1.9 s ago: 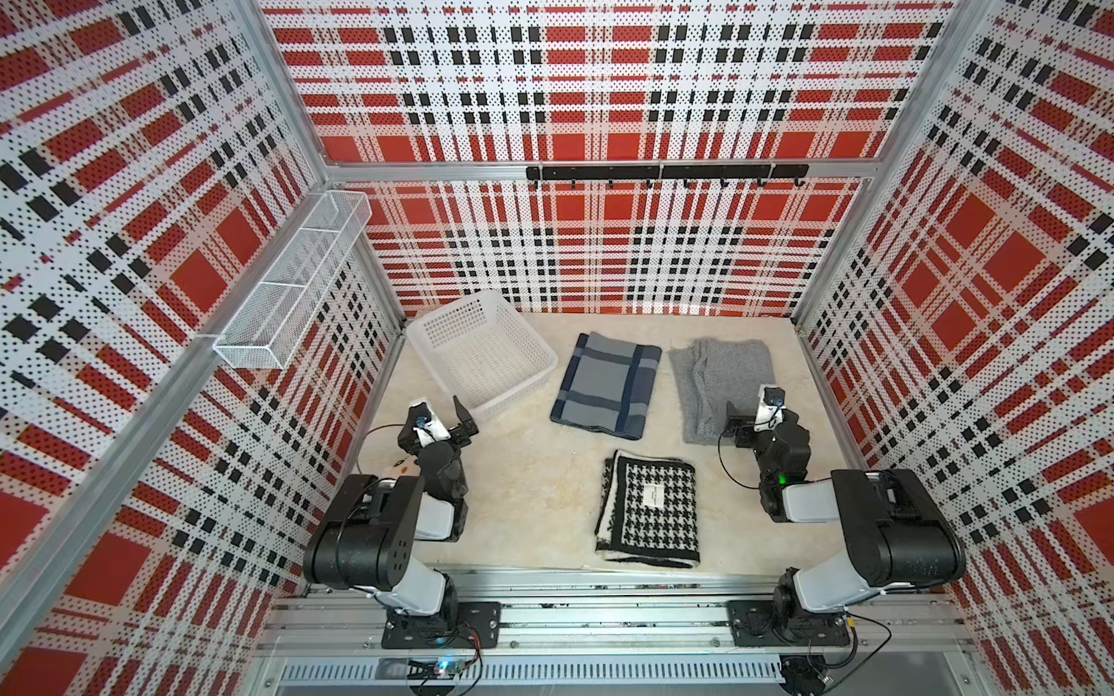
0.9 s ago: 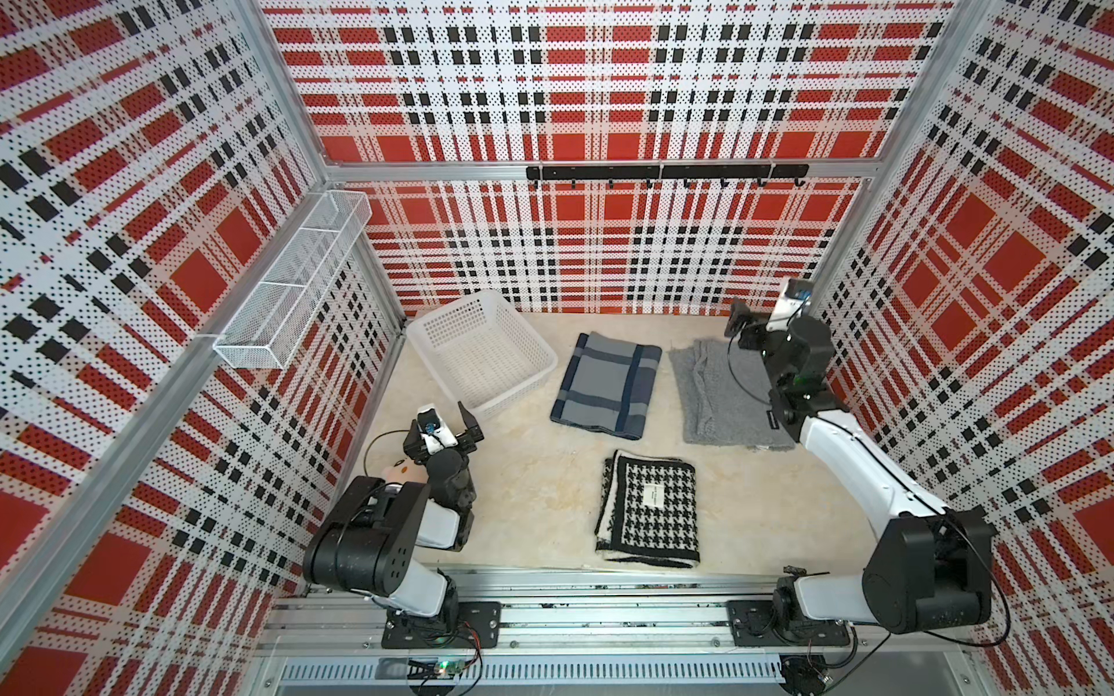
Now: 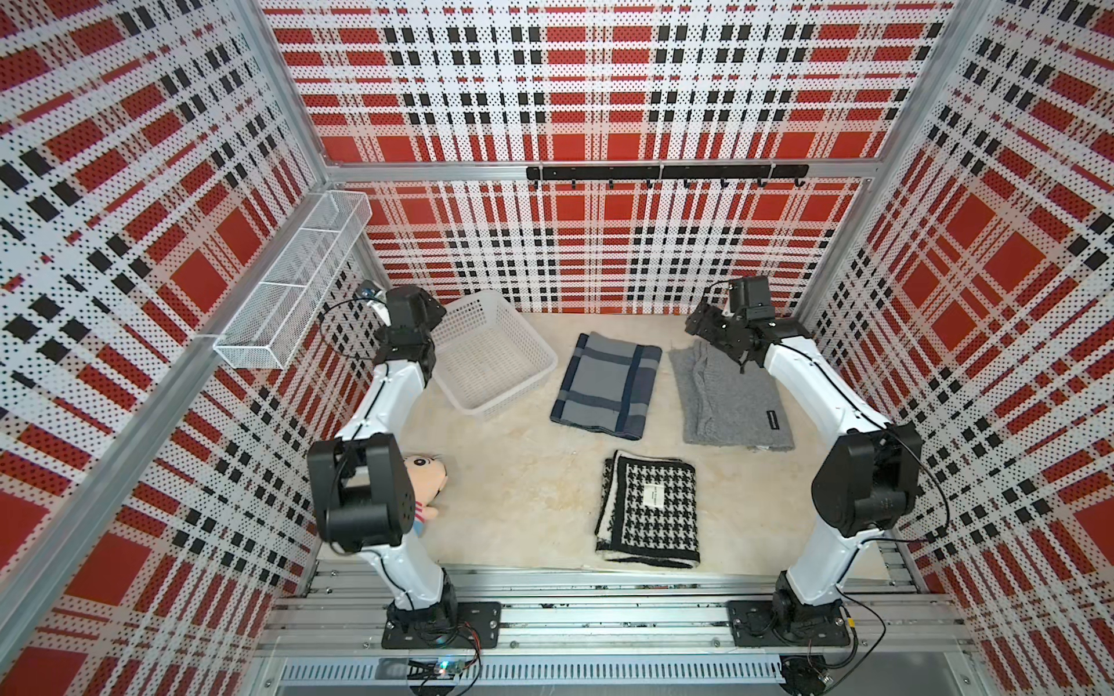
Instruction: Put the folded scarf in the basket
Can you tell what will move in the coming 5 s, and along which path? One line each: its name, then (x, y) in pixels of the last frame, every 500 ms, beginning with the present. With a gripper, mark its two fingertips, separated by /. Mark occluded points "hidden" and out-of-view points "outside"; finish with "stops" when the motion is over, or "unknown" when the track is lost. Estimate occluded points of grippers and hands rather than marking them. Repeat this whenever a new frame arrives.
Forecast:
white plastic basket: (482, 351) (482, 351) (482, 351) (484, 349) (500, 351) (524, 363) (529, 381) (527, 389) (528, 390) (530, 391) (523, 399)
blue and grey plaid scarf: (606, 385) (606, 385) (606, 385) (606, 385) (609, 384) (626, 374) (637, 367) stops
robot's left gripper: (395, 325)/(423, 297) (426, 356)/(441, 345) (417, 371)/(439, 356) (427, 378)/(433, 372) (457, 380)/(461, 376) (479, 393)/(483, 389) (487, 416)/(490, 412) (480, 435)/(487, 425) (486, 400)/(505, 380) (492, 391)/(508, 381) (480, 428)/(497, 417)
robot's right gripper: (691, 319)/(721, 336) (660, 359)/(689, 372) (652, 374)/(681, 385) (646, 386)/(670, 395) (634, 410)/(646, 414) (672, 390)/(675, 390) (668, 378)/(682, 379) (661, 375)/(685, 381) (681, 451)/(706, 460) (676, 512)/(700, 519) (679, 502)/(706, 508)

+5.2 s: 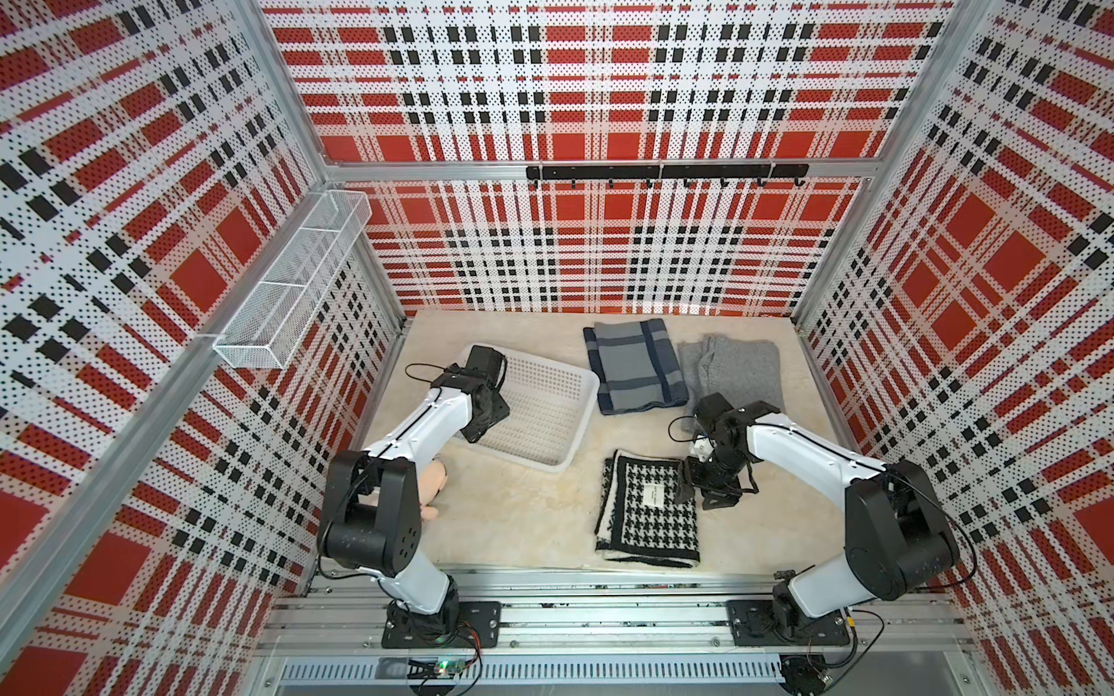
black and white houndstooth scarf: (649, 508) (651, 496) (651, 477) (652, 463) (660, 470) (677, 467) (675, 472) (673, 477) stops
robot's left gripper: (476, 428)/(496, 415) (549, 361)/(570, 353) (586, 370)/(605, 368) (586, 369)/(604, 367) (573, 363)/(591, 360) (594, 374)/(612, 375) (591, 372)/(610, 373) (564, 365)/(583, 364) (585, 398)/(604, 400) (628, 450)/(653, 460) (619, 461)/(650, 470)
robot's right gripper: (677, 502)/(704, 508) (677, 481)/(687, 482) (674, 441)/(702, 440) (643, 454)/(665, 455) (648, 482)/(667, 475) (683, 465)/(715, 470) (668, 448)/(699, 457) (657, 478)/(685, 469) (662, 457)/(702, 450) (708, 461)/(746, 481) (707, 474)/(744, 494)

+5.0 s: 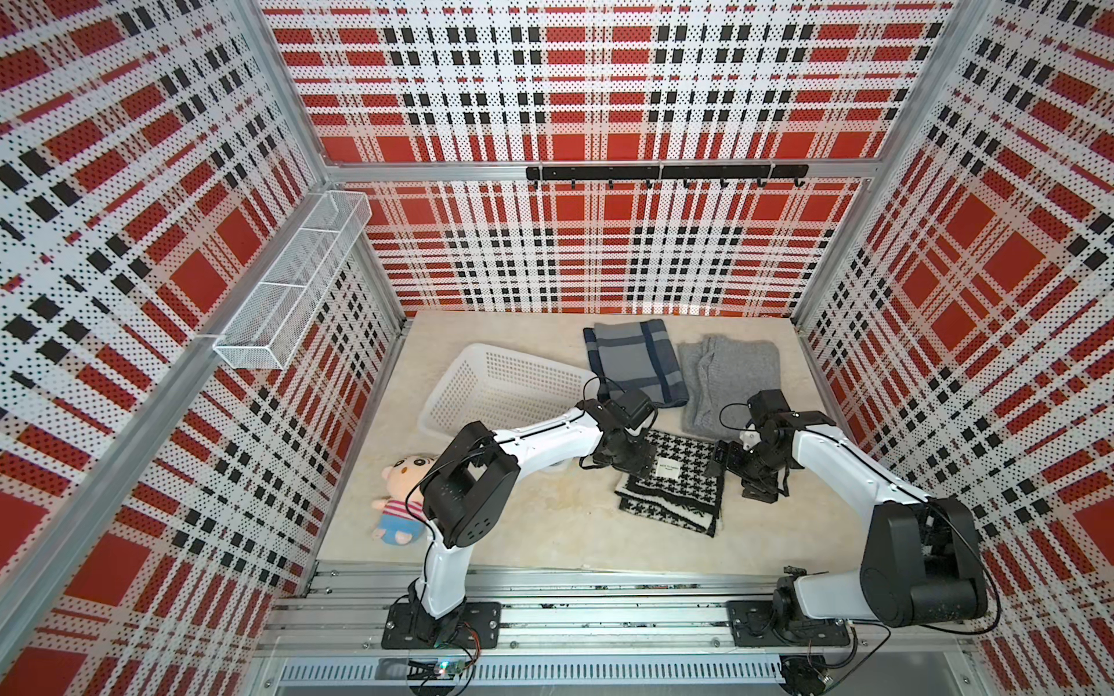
black and white houndstooth scarf: (672, 480) (673, 481) (674, 480) (664, 448) (627, 409) (560, 389) (520, 401) (510, 416) stops
robot's left gripper: (619, 461)/(650, 470) (628, 473)/(652, 478) (649, 478)/(651, 478) (648, 448)/(651, 448) (613, 390)/(616, 390) (542, 377)/(546, 377) (498, 385)/(501, 385) (488, 403)/(492, 402) (482, 413)/(490, 412) (461, 398)/(481, 392) (519, 350)/(536, 344)
robot's right gripper: (707, 474)/(744, 494) (699, 485)/(729, 504) (703, 493)/(707, 496) (700, 456)/(704, 459) (653, 401)/(656, 404) (574, 385)/(578, 387) (535, 402)/(538, 404) (532, 422)/(536, 424) (528, 416)/(542, 424) (539, 385)/(560, 399) (623, 351)/(636, 364)

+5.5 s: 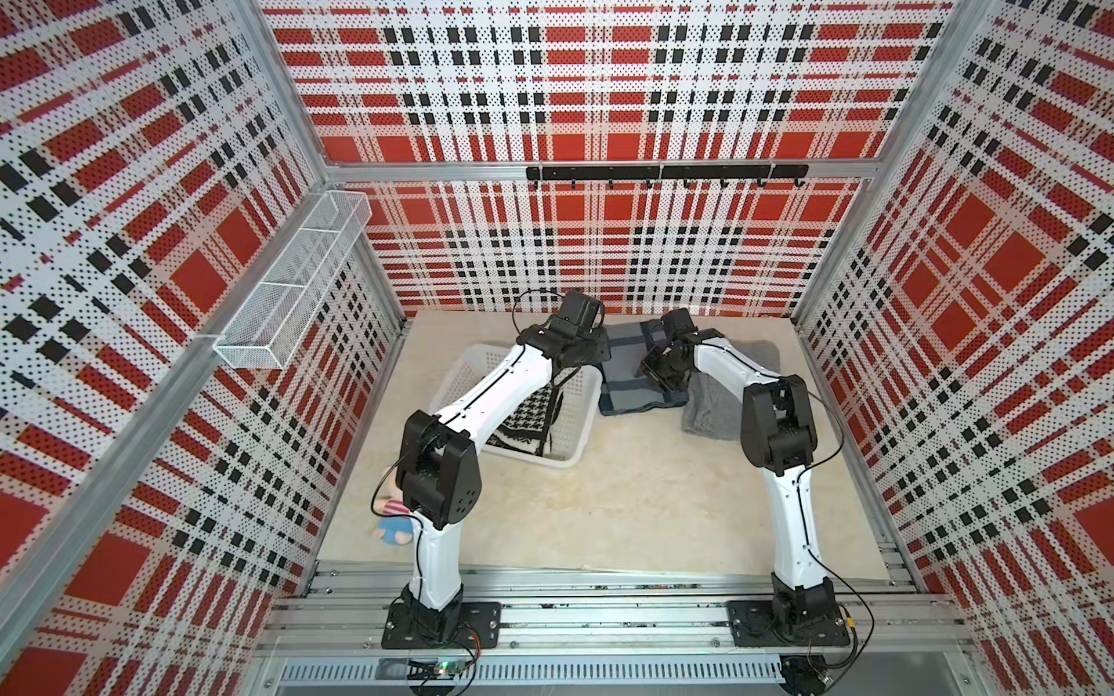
blue and grey plaid scarf: (639, 367) (648, 402) (658, 437) (686, 477) (684, 482) (682, 492) (682, 492) (682, 492) (682, 492) (677, 484) (670, 473)
robot's left gripper: (590, 349)/(606, 345) (585, 347)/(600, 344) (587, 352)/(602, 349) (590, 351)/(606, 349) (592, 361)/(608, 359) (620, 424)/(642, 428) (627, 446)/(654, 454) (627, 450)/(654, 460) (621, 455)/(652, 466) (643, 468)/(644, 468) (626, 449)/(629, 450)
robot's right gripper: (638, 375)/(647, 385) (642, 411)/(652, 421) (666, 459)/(678, 468) (677, 439)/(693, 446) (635, 455)/(650, 457) (662, 437)/(691, 442) (733, 474)/(765, 498) (739, 474)/(772, 502) (738, 475)/(770, 502) (739, 475)/(769, 501) (726, 495)/(750, 519)

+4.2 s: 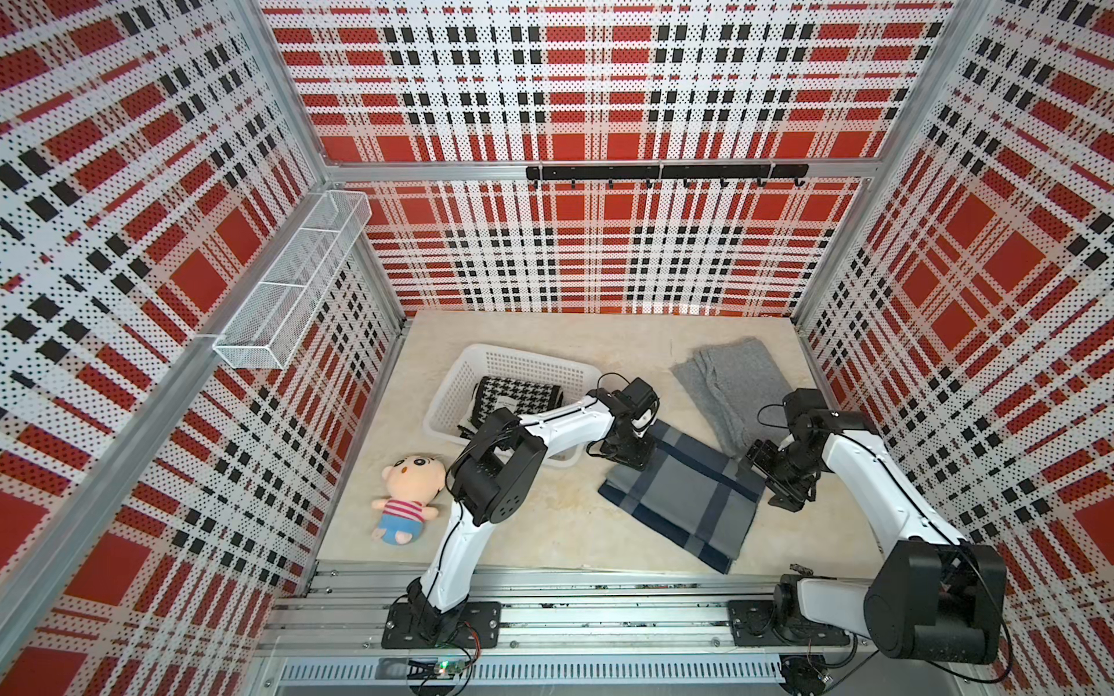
blue and grey plaid scarf: (682, 492) (674, 479) (670, 473) (669, 464) (668, 449) (662, 430) (607, 403) (543, 390) (519, 405) stops
robot's left gripper: (632, 464)/(651, 471) (634, 459)/(636, 459) (626, 449)/(629, 450) (627, 449)/(630, 449) (638, 433)/(641, 433) (635, 405)/(639, 406) (574, 365)/(578, 365) (512, 369)/(516, 369) (476, 376)/(479, 376) (464, 391)/(470, 391) (444, 391)/(462, 390)
robot's right gripper: (739, 475)/(770, 502) (736, 482)/(764, 507) (719, 500)/(740, 521) (713, 508)/(717, 512) (716, 483)/(718, 484) (709, 437)/(711, 438) (657, 398)/(658, 399) (584, 390)/(585, 390) (558, 406)/(560, 406) (564, 412)/(565, 412) (568, 414)/(569, 414)

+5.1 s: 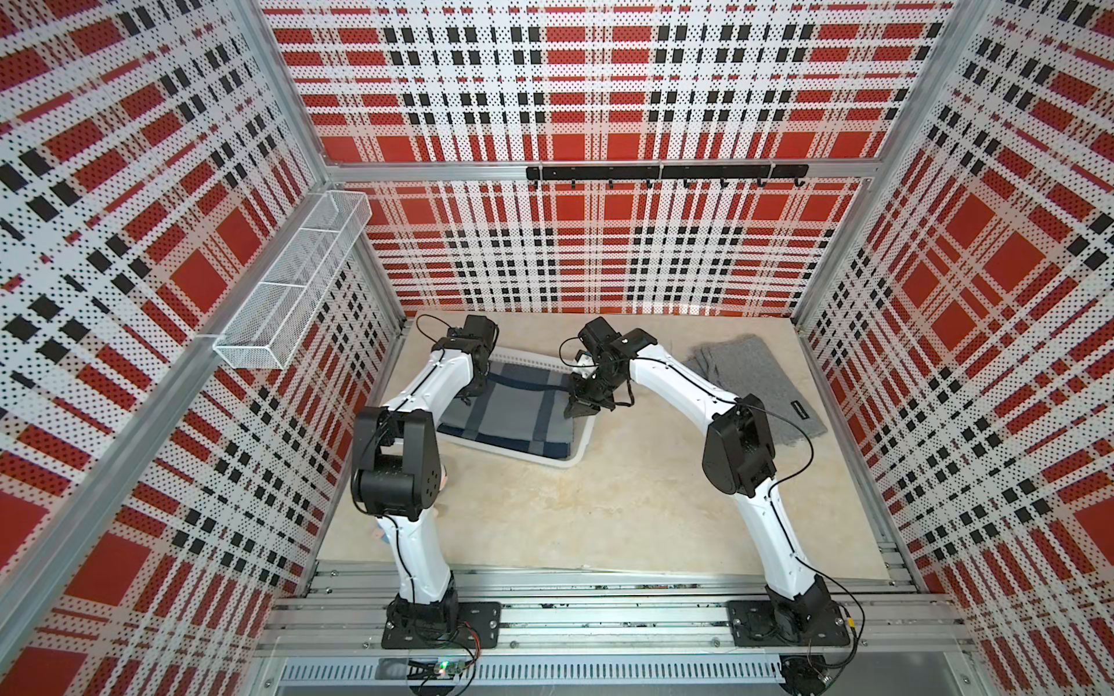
grey knitted scarf: (747, 395) (747, 395) (747, 395) (733, 403) (719, 423) (712, 445) (712, 445) (712, 445) (714, 445) (708, 445) (697, 443)
robot's left gripper: (444, 391)/(462, 389) (472, 364)/(493, 359) (570, 340)/(589, 337) (607, 352)/(626, 350) (613, 350)/(634, 349) (637, 377)/(663, 378) (644, 400)/(673, 401) (641, 427)/(674, 429) (651, 440)/(671, 441) (651, 437)/(668, 437) (659, 436)/(663, 436)
robot's right gripper: (568, 414)/(569, 414) (586, 387)/(607, 396) (713, 349)/(727, 365) (707, 360)/(720, 373) (660, 423)/(679, 429) (660, 428)/(680, 435) (727, 411)/(755, 432) (759, 428)/(789, 458) (764, 436)/(793, 467) (746, 460)/(769, 488) (729, 471)/(731, 474)

